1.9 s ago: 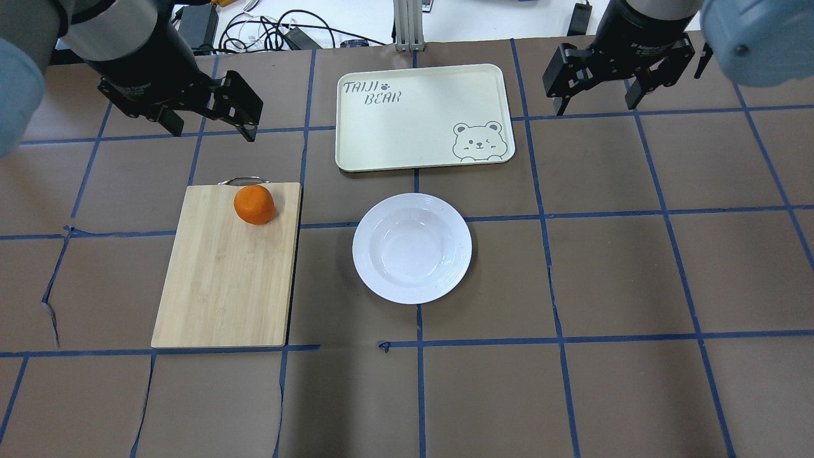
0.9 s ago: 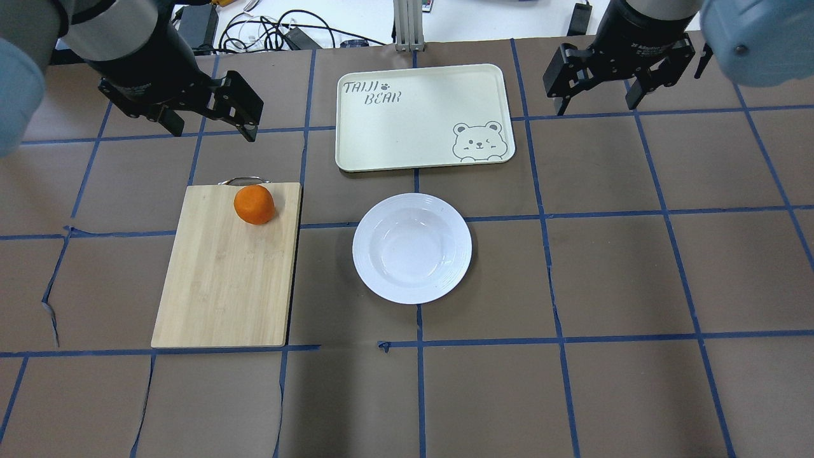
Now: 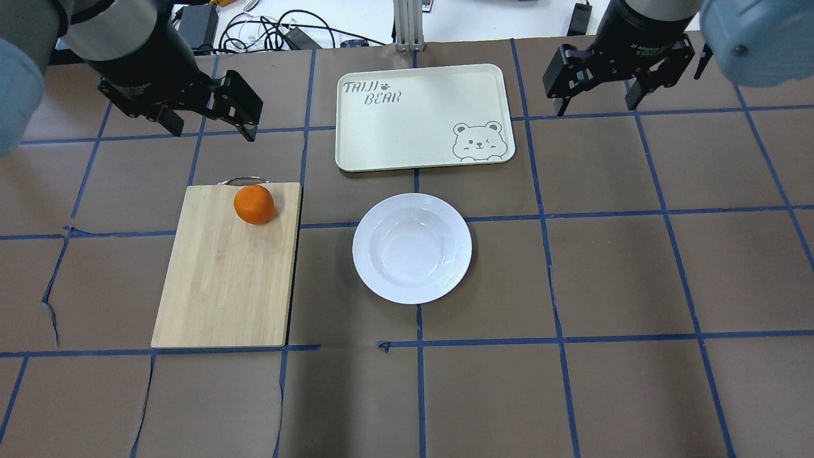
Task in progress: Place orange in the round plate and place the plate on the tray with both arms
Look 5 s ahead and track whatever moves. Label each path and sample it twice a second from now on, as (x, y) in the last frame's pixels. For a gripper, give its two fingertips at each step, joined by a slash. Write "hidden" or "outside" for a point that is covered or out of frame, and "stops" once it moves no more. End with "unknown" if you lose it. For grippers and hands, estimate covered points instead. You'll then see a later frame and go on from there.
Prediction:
robot's left gripper: (182, 131)/(249, 135) (182, 132)/(249, 135) (179, 132)/(247, 136) (178, 132)/(246, 136) (178, 133)/(246, 137) (178, 134)/(246, 137) (185, 145)/(250, 147) (203, 182)/(259, 181) (216, 211)/(265, 208) (221, 208)/(267, 203) (228, 213)/(272, 207)

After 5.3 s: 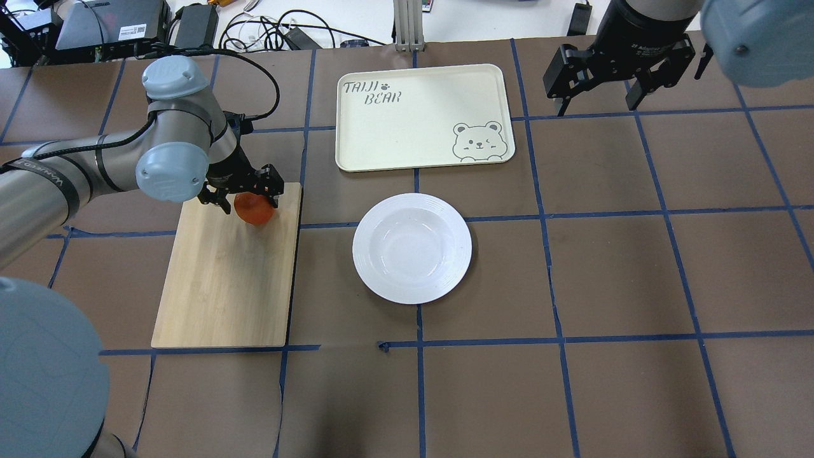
orange: (254, 205) (257, 201) (281, 181) (367, 205) (399, 240) (400, 253) stops
robot's left gripper: (232, 210)/(276, 204) (241, 204)/(273, 200) (271, 185)/(305, 178) (363, 208)/(398, 199) (385, 248)/(420, 240) (369, 222)/(415, 212) (276, 139)/(329, 128) (201, 148)/(267, 138) (194, 138)/(262, 129) stops
robot's right gripper: (561, 111)/(626, 106) (560, 111)/(626, 106) (560, 111)/(626, 106) (561, 109)/(627, 105) (561, 110)/(625, 107) (557, 126)/(620, 124) (534, 160)/(591, 167) (485, 182)/(533, 197) (440, 214)/(478, 230) (434, 222)/(470, 238) (430, 226)/(465, 243)

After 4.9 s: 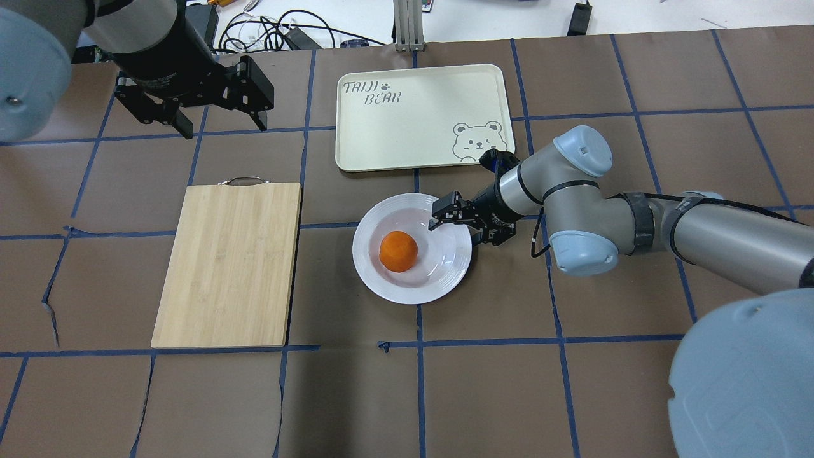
orange: (398, 251) (386, 252) (396, 226) (416, 181) (438, 129) (436, 80) (436, 85) (417, 92) (415, 114) stops
white round plate: (412, 248) (401, 249) (406, 241) (416, 203) (429, 146) (430, 96) (430, 100) stops
robot's right gripper: (432, 225)/(467, 242) (426, 233)/(452, 244) (440, 241)/(444, 243) (452, 216)/(455, 218) (463, 154)/(466, 156) (462, 102)/(464, 104) (460, 108)/(463, 110) (465, 94)/(482, 104) (504, 77)/(544, 85) (552, 74)/(605, 73) (572, 85)/(635, 82)

